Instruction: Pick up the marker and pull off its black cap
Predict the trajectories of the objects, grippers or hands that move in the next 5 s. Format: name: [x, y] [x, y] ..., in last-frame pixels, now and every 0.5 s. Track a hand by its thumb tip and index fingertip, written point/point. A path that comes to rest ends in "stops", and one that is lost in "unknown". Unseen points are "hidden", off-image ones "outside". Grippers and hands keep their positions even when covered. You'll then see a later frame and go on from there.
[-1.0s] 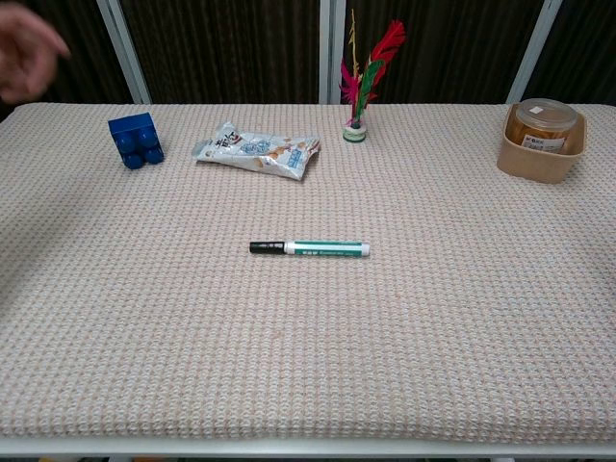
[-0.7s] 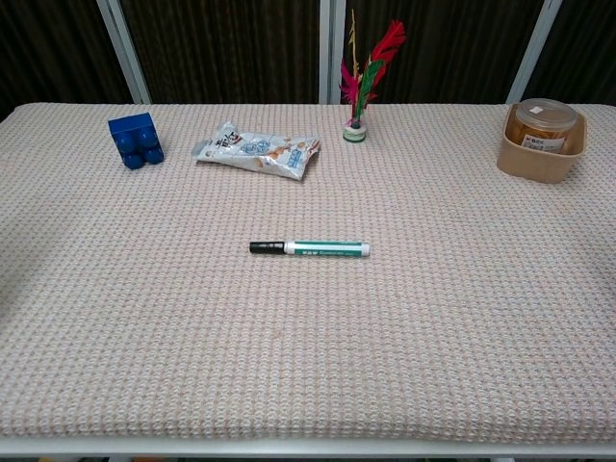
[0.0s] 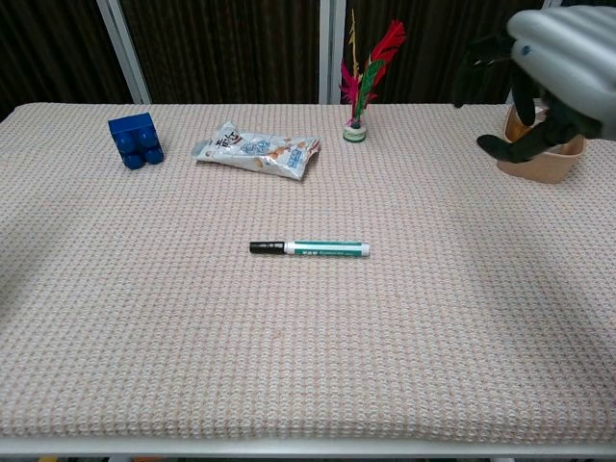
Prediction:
white and green marker: [321, 248] [321, 248] [321, 248] [321, 248] [321, 248] [322, 251] [325, 249] [329, 225] [318, 188] [308, 142] [306, 139]
black marker cap: [267, 247] [267, 247] [267, 247] [267, 247] [267, 247] [269, 249] [272, 249] [274, 223] [261, 182] [247, 137] [247, 135]
left robot hand: outside outside outside outside outside outside outside outside [19, 191]/[38, 109] [84, 172]/[89, 118] [165, 174]/[178, 120]
right robot hand: [479, 141]/[457, 105] [373, 208]/[352, 186] [360, 244]/[342, 215] [356, 254]/[338, 227] [349, 258]/[335, 241] [349, 259]/[338, 245] [352, 257]/[342, 243] [356, 234]/[345, 219] [346, 197]/[334, 181] [336, 152]/[323, 136] [332, 148]/[321, 133]

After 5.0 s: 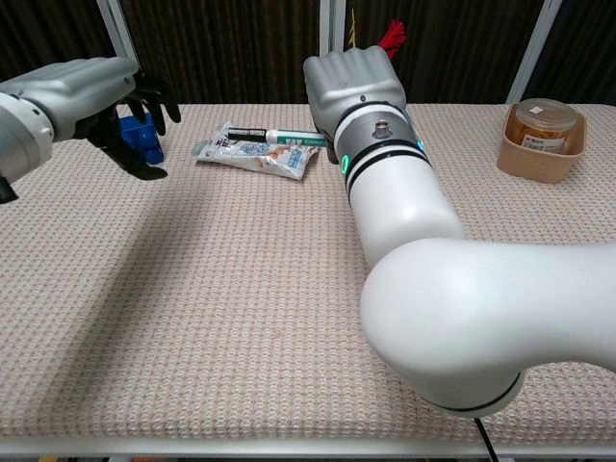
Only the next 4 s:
white and green marker: [306, 139] [278, 150] [273, 157] [267, 164] [268, 164] [268, 164] [270, 167] [317, 170] [358, 214]
black marker cap: [247, 135] [218, 146] [215, 153] [206, 160] [207, 160] [208, 158] [202, 156] [144, 175] [134, 241]
left robot hand: [165, 174]/[178, 120] [185, 169]/[193, 125] [185, 169]/[191, 136] [187, 167]/[191, 142] [192, 168]/[192, 151] [196, 167]/[194, 154] [189, 164]/[187, 151] [132, 184]/[129, 171] [128, 253]/[137, 207]
right robot hand: [332, 148]/[321, 133] [305, 160]/[294, 143] [300, 167]/[289, 150] [292, 173]/[280, 157] [293, 173]/[281, 157] [293, 173]/[281, 157] [295, 176]/[283, 160] [345, 180]/[333, 164] [383, 222]/[372, 206]

